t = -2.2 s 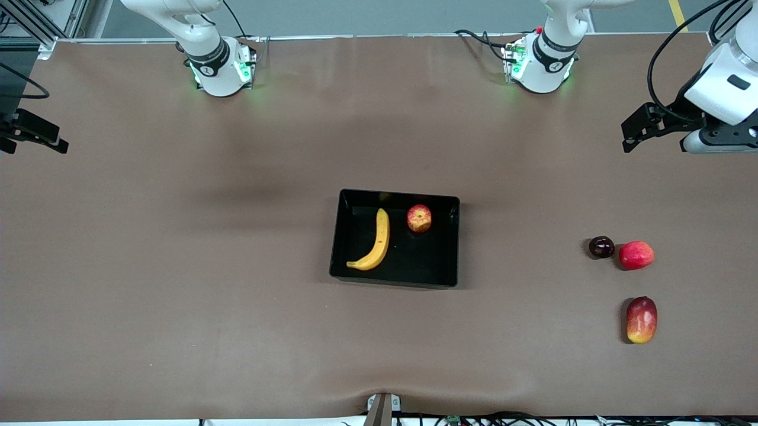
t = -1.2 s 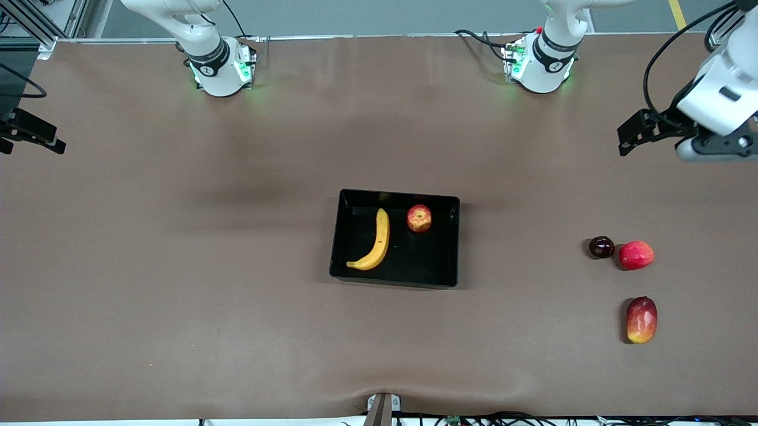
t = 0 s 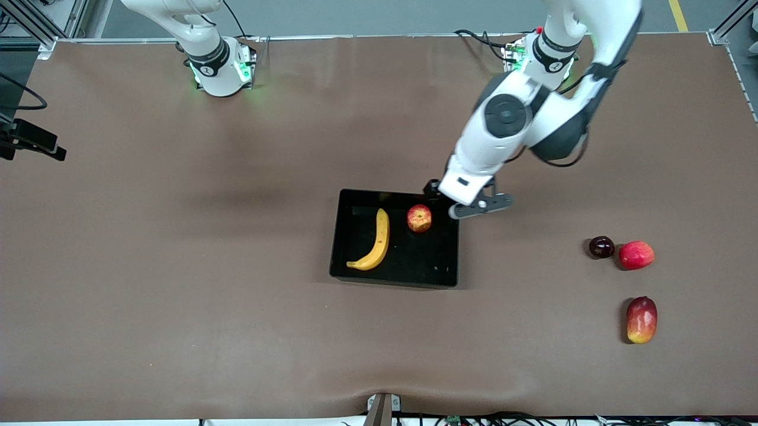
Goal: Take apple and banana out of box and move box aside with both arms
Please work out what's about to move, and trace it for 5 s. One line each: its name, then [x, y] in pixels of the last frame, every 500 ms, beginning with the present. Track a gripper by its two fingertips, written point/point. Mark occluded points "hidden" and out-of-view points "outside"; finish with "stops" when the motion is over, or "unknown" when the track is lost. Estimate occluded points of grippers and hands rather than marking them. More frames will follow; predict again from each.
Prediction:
red-yellow apple: [419, 218] [419, 219] [419, 220] [426, 225] [441, 238] [497, 252] [542, 250] [559, 259] hidden hidden hidden
robot's left gripper: [433, 200]/[466, 193] [413, 213]/[444, 203] [409, 218]/[438, 210] [409, 220]/[431, 214] [424, 234]/[448, 228] [487, 253]/[513, 245] [536, 248]/[559, 239] [545, 259]/[566, 251] [556, 265]/[580, 256] [544, 269]/[577, 260] [490, 250]/[528, 246]

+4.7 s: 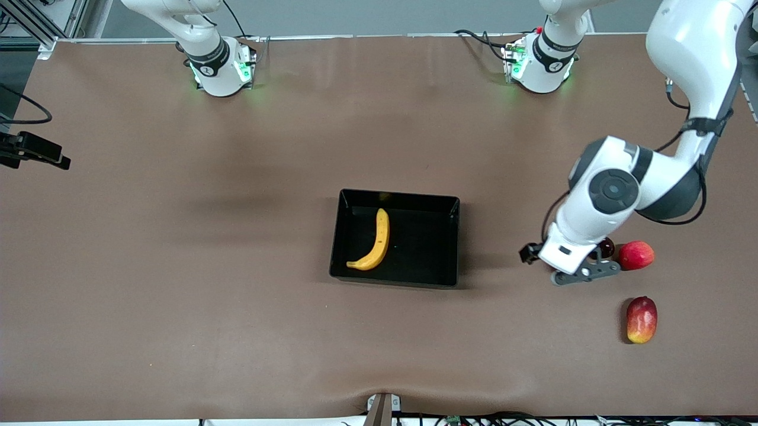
robot's left gripper: [531, 261]/[567, 254] [459, 242]/[496, 237] [409, 236]/[443, 230] [385, 240]/[417, 236] [380, 241]/[410, 238] [380, 244]/[411, 241] [379, 247]/[411, 245] [373, 249]/[405, 248] [368, 247]/[399, 248] [364, 242]/[394, 245] [371, 245]/[385, 246]
robot's right gripper: [20, 164]/[67, 165] [19, 164]/[66, 165] [19, 165]/[66, 166] [19, 165]/[65, 166] [18, 165]/[65, 166] [16, 164]/[63, 166] [17, 165]/[64, 166] [23, 169]/[68, 171] [27, 181]/[71, 184] [28, 185]/[71, 188] [35, 186]/[78, 189]

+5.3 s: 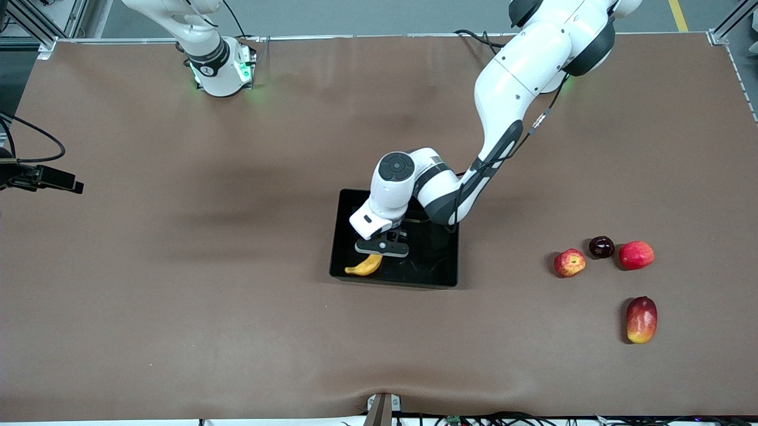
yellow banana: [373, 248] [380, 260] [442, 285] [520, 296] [584, 298] [592, 303] [597, 308] stops
black rectangular box: [396, 238] [396, 241] [396, 241] [396, 241] [396, 241] [394, 241] [391, 242] [364, 248] [305, 243] [228, 232] [158, 223]
robot's left gripper: [371, 248]/[382, 250] [378, 259]/[391, 259] [435, 278]/[449, 277] [519, 295]/[533, 295] [582, 298]/[596, 301] [610, 303]/[624, 308] [597, 309]/[610, 314] [599, 310]/[612, 314] [594, 306]/[630, 317] [612, 290]/[654, 296] [623, 263]/[667, 265]
robot's right gripper: [38, 187]/[80, 189] [47, 189]/[88, 190] [109, 193]/[149, 198] [202, 227]/[239, 228] [268, 241]/[303, 243] [312, 247]/[339, 251] [333, 250]/[336, 251] [315, 257]/[317, 257] [235, 250]/[237, 250] [149, 244]/[151, 244] [96, 231]/[98, 231]

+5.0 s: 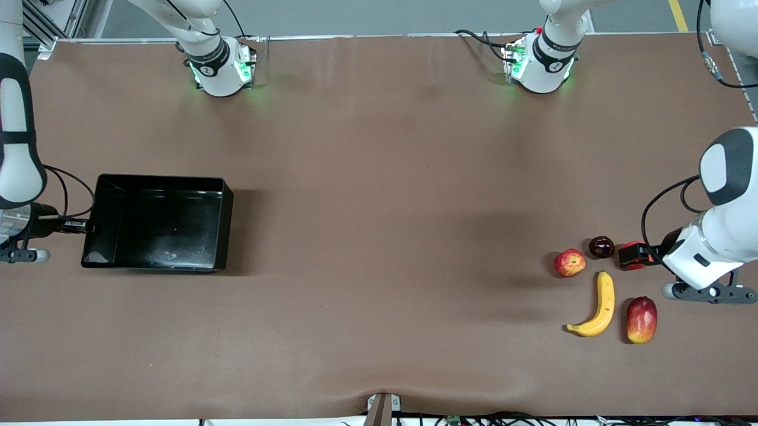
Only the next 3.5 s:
robot's left gripper: [623, 264]/[667, 267] [604, 251]/[649, 249] [621, 239]/[670, 235] [631, 214]/[684, 209] [632, 202]/[687, 198] [624, 199]/[677, 194] [633, 176]/[684, 170] [629, 171]/[679, 166]
robot's right gripper: [97, 231]/[98, 231] [112, 231]/[114, 231] [90, 232]/[110, 231] outside/[40, 230] outside/[23, 215] [13, 158]/[70, 152] [18, 141]/[69, 139] [7, 143]/[59, 142]

